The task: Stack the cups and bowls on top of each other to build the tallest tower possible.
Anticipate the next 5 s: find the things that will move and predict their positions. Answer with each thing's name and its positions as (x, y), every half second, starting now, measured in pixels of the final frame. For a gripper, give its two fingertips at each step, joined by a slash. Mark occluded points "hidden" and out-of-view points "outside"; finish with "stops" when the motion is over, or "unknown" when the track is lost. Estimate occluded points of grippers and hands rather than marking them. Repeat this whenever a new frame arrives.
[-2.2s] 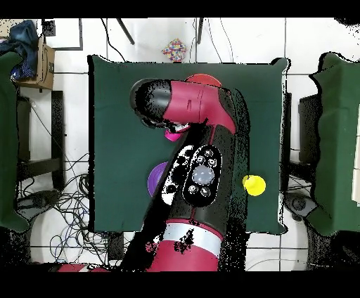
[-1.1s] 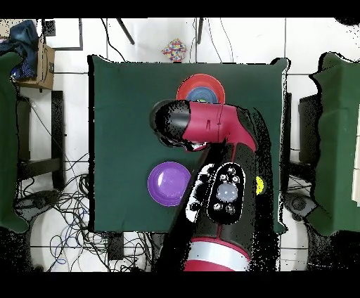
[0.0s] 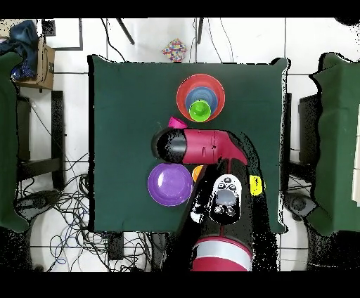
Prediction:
gripper: (193, 143)/(199, 153) (193, 145)/(199, 154) (197, 147)/(202, 156) (198, 148)/(204, 157) (197, 149)/(203, 158) (194, 153)/(201, 162) (194, 160)/(200, 169) (198, 163)/(205, 171) (196, 165)/(203, 173) (192, 168)/(199, 175) (192, 168)/(197, 173)

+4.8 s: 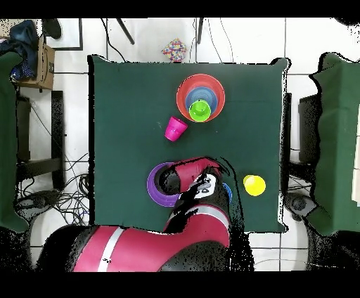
orange cup: hidden hidden hidden hidden hidden hidden (192, 134) (194, 126) (196, 111) (195, 103) (194, 104)
gripper: (192, 168)/(197, 173) (196, 171)/(196, 171) (197, 170)/(197, 170) (202, 159)/(202, 159) (200, 147)/(200, 147) (192, 132)/(192, 132) (189, 125)/(189, 125) (192, 114)/(192, 114) (194, 96)/(194, 96) (190, 89)/(190, 89) (190, 94)/(190, 94)

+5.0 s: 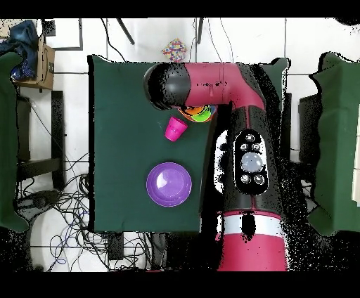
orange cup: (194, 103) (197, 108) (201, 111) (203, 109) (200, 103) hidden hidden hidden hidden (200, 105) (200, 106)
gripper: (189, 92)/(189, 92) (193, 98)/(193, 98) (198, 100)/(198, 100) (199, 98)/(199, 98) (200, 91)/(200, 91) stops

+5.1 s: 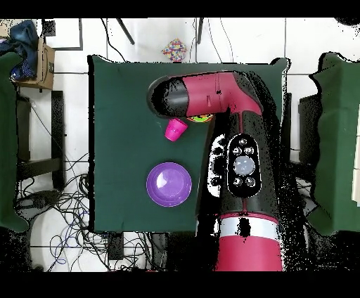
gripper: (199, 95)/(199, 95) (198, 100)/(198, 100) (196, 100)/(196, 100) (197, 98)/(197, 98) (198, 100)/(198, 100) (195, 103)/(195, 103) (193, 106)/(193, 106) (192, 107)/(192, 107) (192, 106)/(194, 109) (192, 104)/(200, 112) (192, 104)/(200, 112)

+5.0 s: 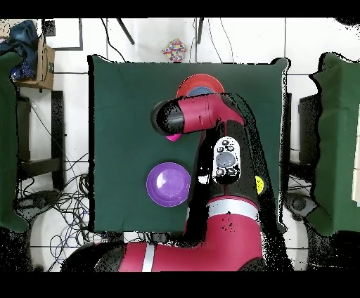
gripper: (192, 104)/(200, 112) (191, 108)/(199, 116) (192, 106)/(199, 115) (196, 96)/(204, 107) (199, 102)/(207, 113) (198, 120)/(206, 130) (198, 137)/(205, 147) (205, 150)/(212, 161) (206, 149)/(213, 159) (205, 150)/(213, 160) (211, 151)/(219, 160)

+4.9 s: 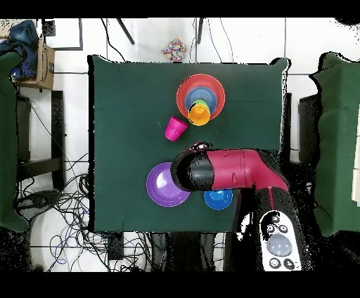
gripper: (209, 151)/(217, 160) (215, 154)/(223, 162) (215, 160)/(224, 169) (212, 165)/(221, 172) (212, 166)/(221, 174) (214, 162)/(222, 170) (216, 159)/(224, 167) (218, 159)/(227, 166) (223, 159)/(232, 166) (229, 160)/(238, 167) (234, 162)/(243, 170)

